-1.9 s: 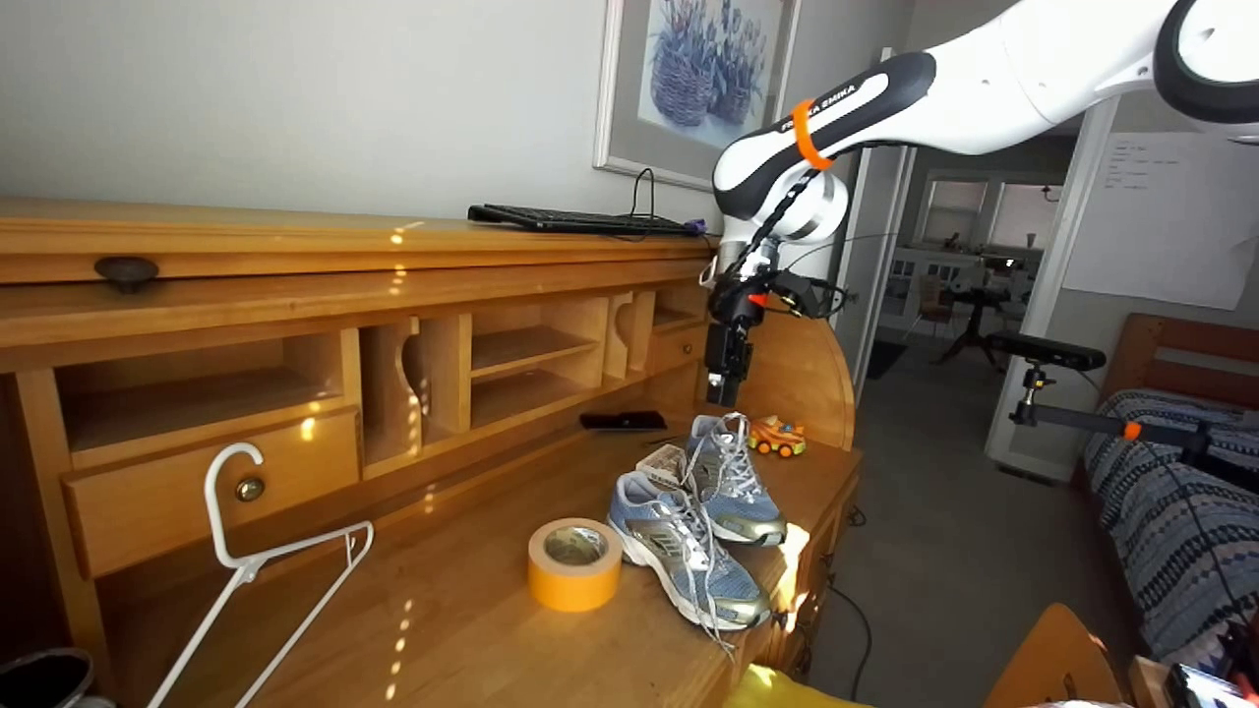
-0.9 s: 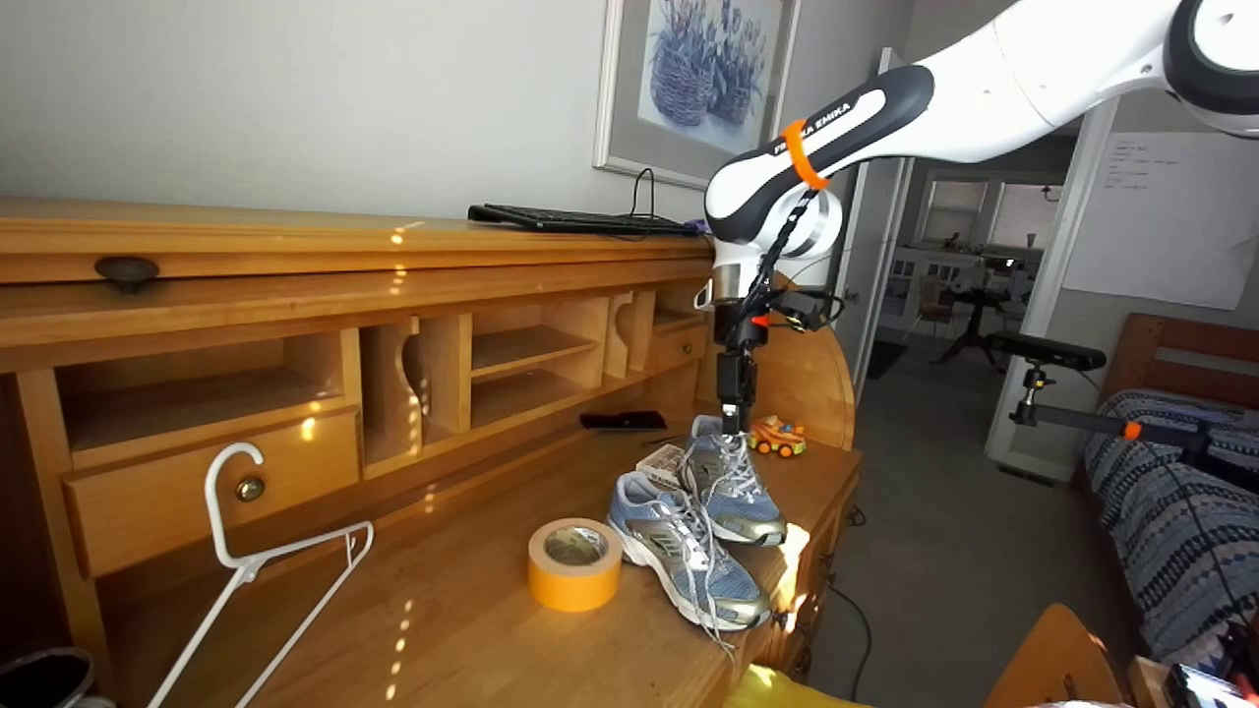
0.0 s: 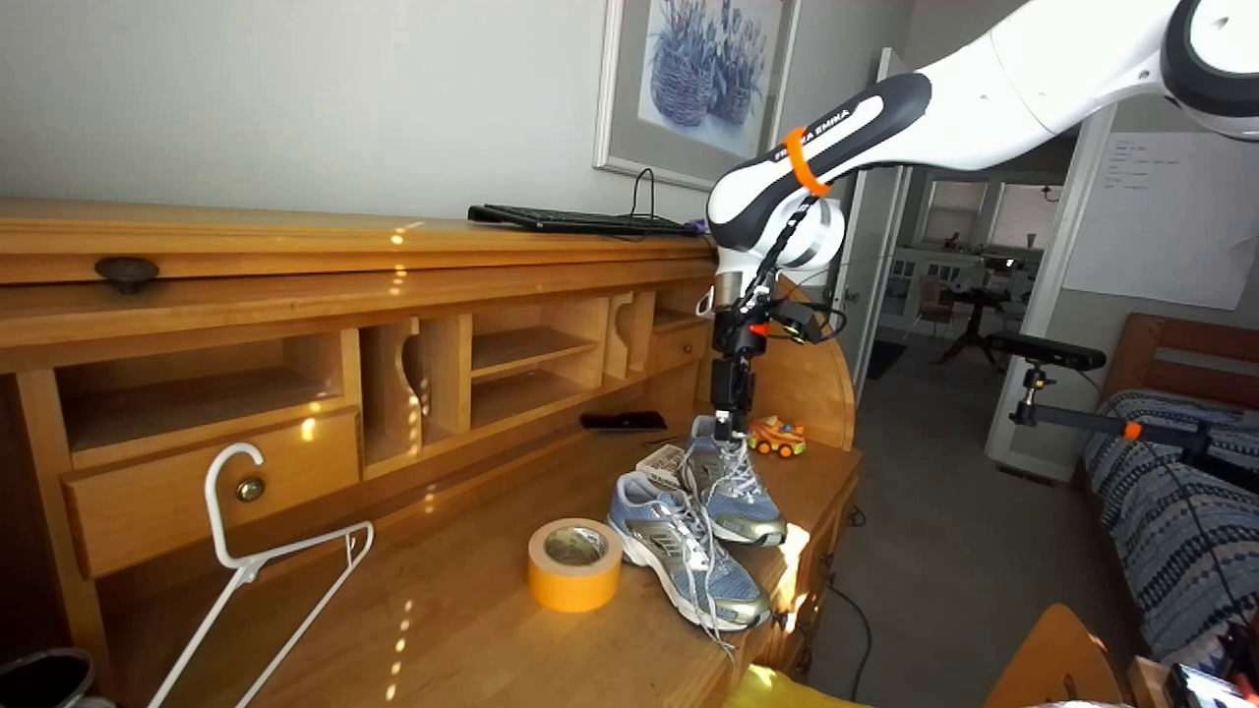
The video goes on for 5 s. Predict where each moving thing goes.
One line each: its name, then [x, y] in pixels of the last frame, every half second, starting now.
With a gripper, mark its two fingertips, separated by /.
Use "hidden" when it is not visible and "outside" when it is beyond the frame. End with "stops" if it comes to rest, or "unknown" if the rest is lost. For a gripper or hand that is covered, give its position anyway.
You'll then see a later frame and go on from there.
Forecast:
gripper: [737, 442]/[726, 442] [729, 453]/[717, 447] [724, 443]/[711, 432] [720, 418]/[708, 403] [719, 396]/[707, 378] [725, 375]/[713, 356] [741, 390]/[727, 371] [759, 413]/[740, 394] [755, 426]/[734, 408] [744, 437]/[725, 422] [733, 435]/[711, 420]

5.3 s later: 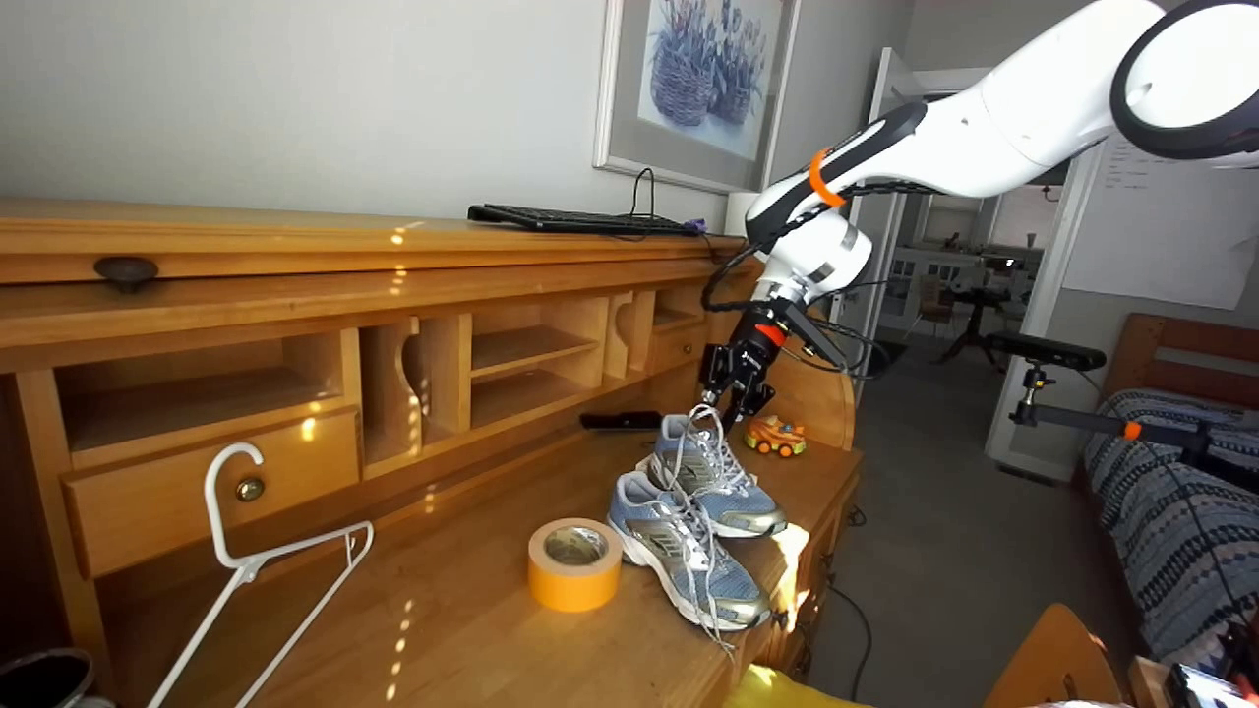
blue and silver sneaker: [716, 480] [714, 480] [714, 474] [727, 465] [740, 456] stops
gripper: [724, 435]/[706, 423] [714, 424]/[713, 423] [719, 406]/[718, 405] [733, 392]/[732, 391] [735, 391]/[732, 389] [721, 385]/[719, 383] [730, 384]/[713, 364] [726, 382]/[709, 360] [717, 391]/[698, 367] [706, 384]/[688, 362] [699, 363]/[687, 345]

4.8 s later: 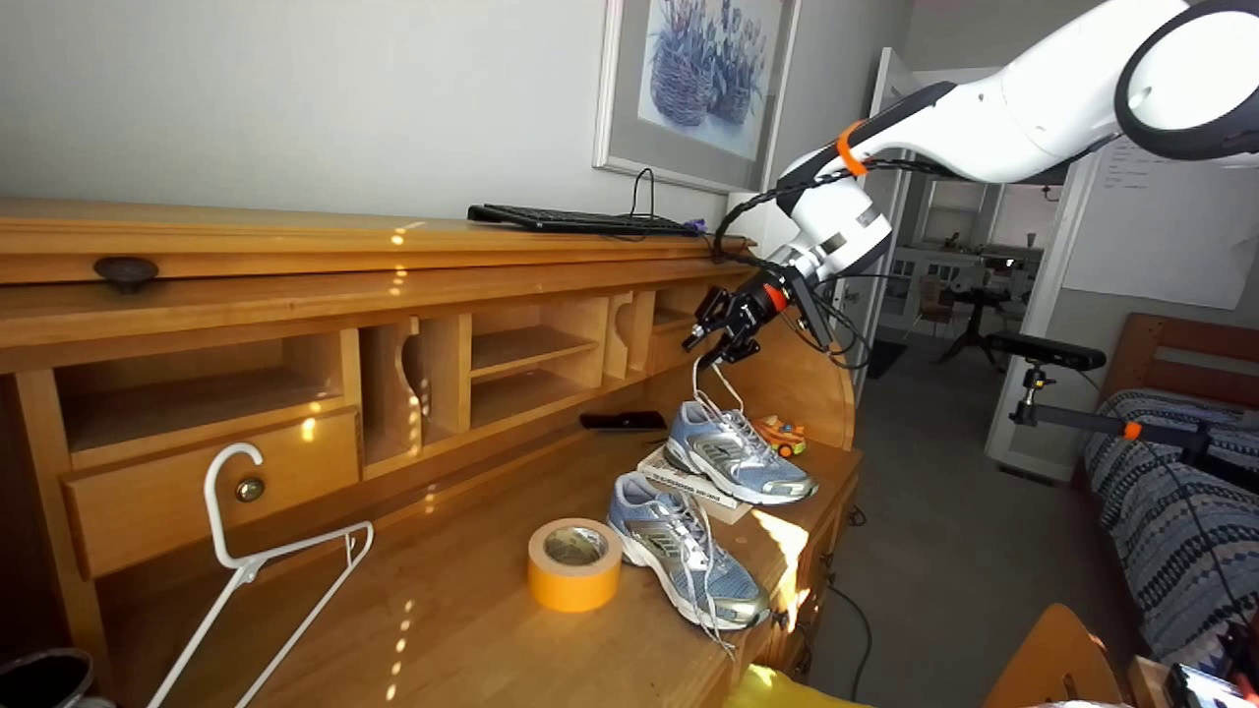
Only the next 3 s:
gripper: [700, 370]/[687, 353] [702, 351]/[690, 334] [737, 344]/[726, 326] [761, 347]/[751, 330] [747, 371]/[735, 351] [755, 393]/[734, 375] [783, 378]/[749, 363]

